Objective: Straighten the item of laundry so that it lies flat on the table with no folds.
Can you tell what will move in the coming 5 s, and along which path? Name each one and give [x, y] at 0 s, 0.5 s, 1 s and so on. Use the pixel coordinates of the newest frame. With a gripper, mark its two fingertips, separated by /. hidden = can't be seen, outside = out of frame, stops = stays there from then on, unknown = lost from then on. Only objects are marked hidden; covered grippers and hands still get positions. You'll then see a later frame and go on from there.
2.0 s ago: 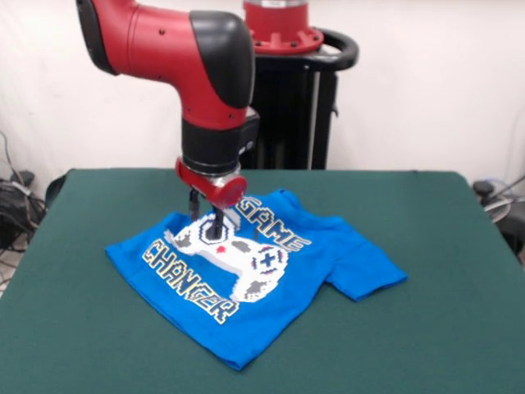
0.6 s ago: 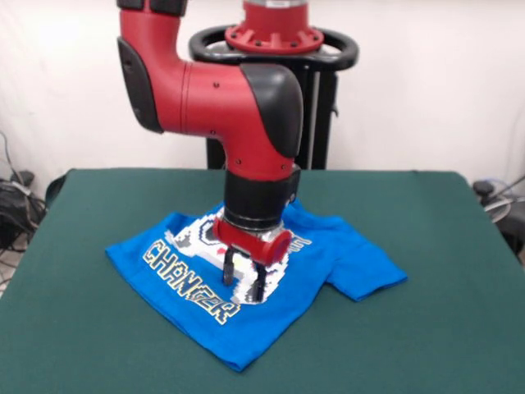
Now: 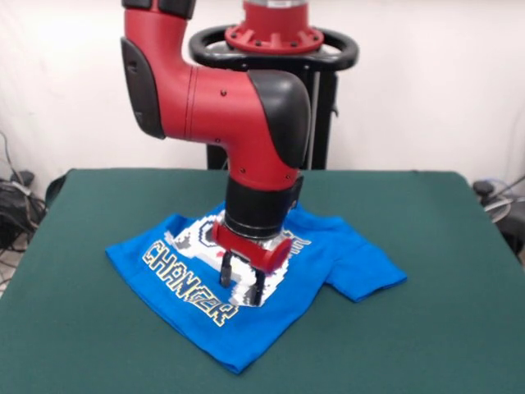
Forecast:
blue printed T-shirt: [250, 270] [250, 271] [249, 272] [249, 273] [249, 273] [245, 281] [228, 314] [222, 323] [224, 317] [234, 300] [234, 301]
gripper: [252, 299]/[231, 287] [250, 303]/[229, 289] [250, 304]/[229, 291] [250, 304]/[228, 291] [249, 305]/[226, 292] [243, 315]/[219, 303] [212, 385]/[182, 380] outside/[175, 392] [223, 353]/[204, 336] [254, 316]/[237, 300] [253, 322]/[234, 307]

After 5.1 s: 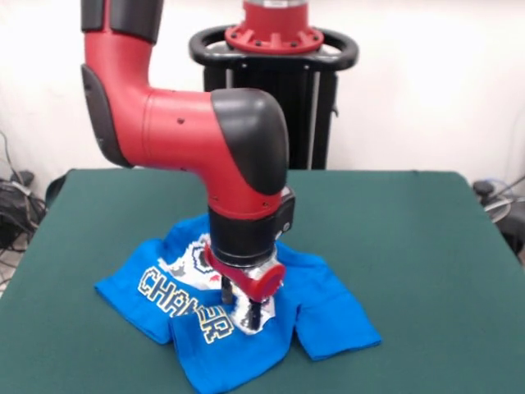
gripper: [253, 322]/[234, 307] [251, 339]/[228, 326] [239, 349]/[216, 336] [191, 312]/[171, 297] [194, 280]/[175, 265] [226, 267]/[207, 253] [231, 242]/[213, 229] [228, 243]/[211, 230] [261, 253]/[241, 241] [289, 262]/[267, 250] [308, 268]/[284, 254]

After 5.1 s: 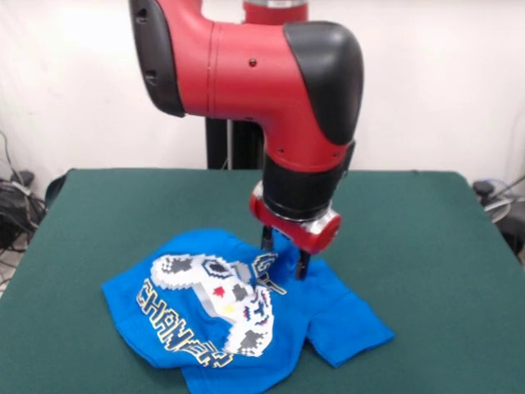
gripper: [296, 273]/[273, 258] [239, 270]/[217, 253] [190, 251]/[171, 232] [189, 258]/[173, 239] [205, 274]/[186, 255] [238, 285]/[216, 266] [285, 286]/[285, 286] [354, 301]/[354, 301] [343, 338]/[343, 338] [337, 344]/[337, 344] [338, 335]/[338, 335]

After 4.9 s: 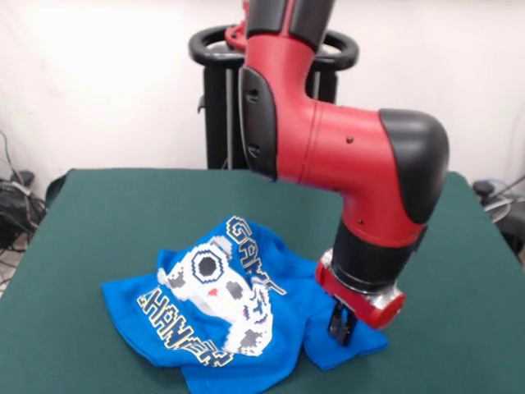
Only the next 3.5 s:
blue printed T-shirt: [240, 309] [241, 306] [242, 305] [245, 304] [248, 304] [252, 305] [272, 306] [288, 309]
gripper: [338, 339]/[338, 339] [344, 316]/[344, 316] [346, 313]/[346, 313] [352, 309]/[352, 309] [365, 312]/[365, 312] [375, 314]/[375, 314] [433, 321]/[433, 321] [507, 306]/[507, 306]

